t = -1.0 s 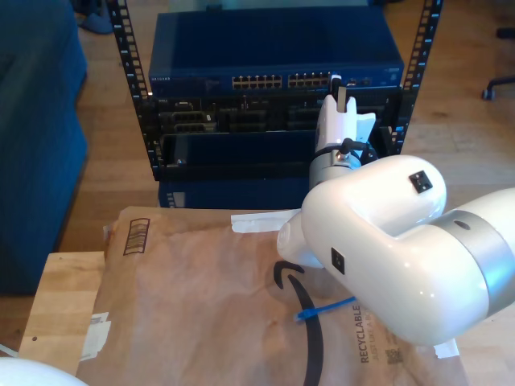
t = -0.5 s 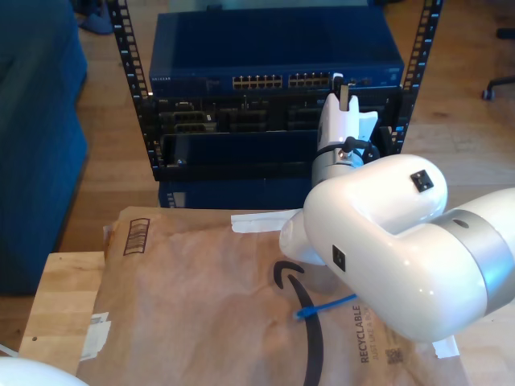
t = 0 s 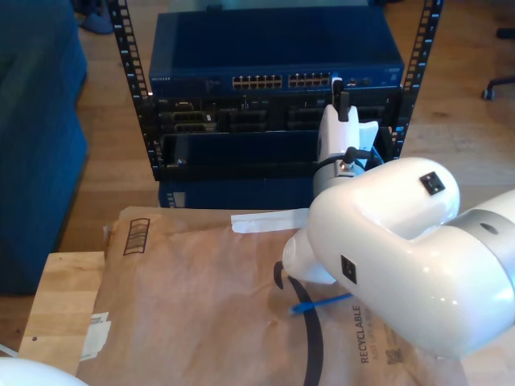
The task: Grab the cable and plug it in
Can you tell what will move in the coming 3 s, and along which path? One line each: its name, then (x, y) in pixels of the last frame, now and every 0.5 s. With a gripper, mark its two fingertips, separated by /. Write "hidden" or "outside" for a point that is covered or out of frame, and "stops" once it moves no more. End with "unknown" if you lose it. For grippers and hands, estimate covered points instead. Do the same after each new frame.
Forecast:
robot's right gripper: (334, 87)/(331, 108) (376, 93)/(374, 118) (442, 101)/(460, 136) outside outside outside outside

